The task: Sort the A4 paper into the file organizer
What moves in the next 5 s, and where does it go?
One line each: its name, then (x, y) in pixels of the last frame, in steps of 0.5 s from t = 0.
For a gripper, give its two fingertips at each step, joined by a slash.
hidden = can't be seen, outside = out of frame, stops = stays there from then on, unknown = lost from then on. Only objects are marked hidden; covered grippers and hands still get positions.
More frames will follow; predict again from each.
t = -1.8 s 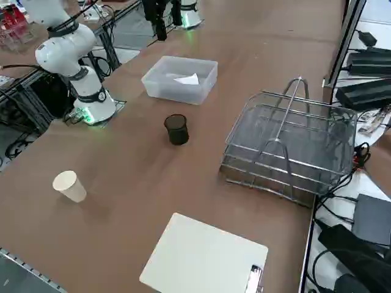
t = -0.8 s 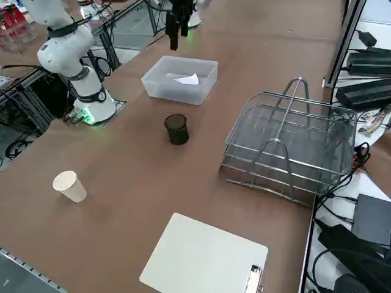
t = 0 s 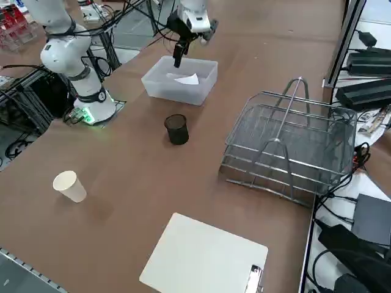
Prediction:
white A4 paper sheet: (183, 79) (183, 79) (183, 79) (183, 79) (183, 79) (185, 78) (187, 77) (192, 73) (199, 66) (217, 70) (237, 75)
gripper: (177, 66)/(185, 54) (172, 76)/(179, 64) (170, 82)/(176, 71) (168, 87)/(174, 77) (169, 86)/(173, 81) (172, 83)/(172, 82) (173, 76)/(173, 76) (178, 60)/(179, 60) (183, 47)/(183, 47) (191, 36)/(192, 35) (215, 30)/(215, 30)

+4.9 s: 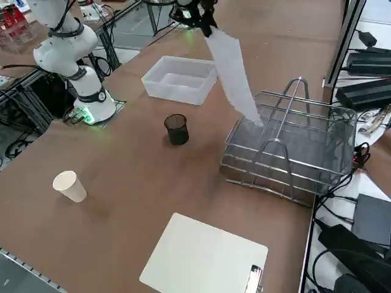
white A4 paper sheet: (234, 75) (247, 74) (259, 74) (268, 78) (271, 87) (269, 91) (266, 95) (260, 109) (254, 123) (262, 126) (271, 129)
gripper: (210, 33)/(210, 32) (227, 23)/(227, 23) (250, 12)/(250, 11) (258, 31)/(258, 30) (267, 41)/(267, 40) (262, 56)/(262, 56) (237, 57)/(238, 56) (222, 73)/(223, 73) (221, 84)/(222, 84) (231, 90)/(231, 90) (243, 92)/(243, 92)

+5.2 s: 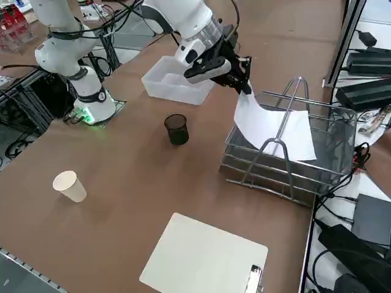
white A4 paper sheet: (275, 130) (280, 131) (285, 132) stops
gripper: (246, 93)/(246, 93) (253, 97)/(254, 97) (255, 98)/(256, 98) (262, 101)/(263, 101) (260, 103)/(265, 102) (239, 100)/(263, 94) (221, 80)/(247, 67) (203, 66)/(221, 49) (187, 58)/(199, 42) (176, 45)/(188, 29) (174, 40)/(186, 24)

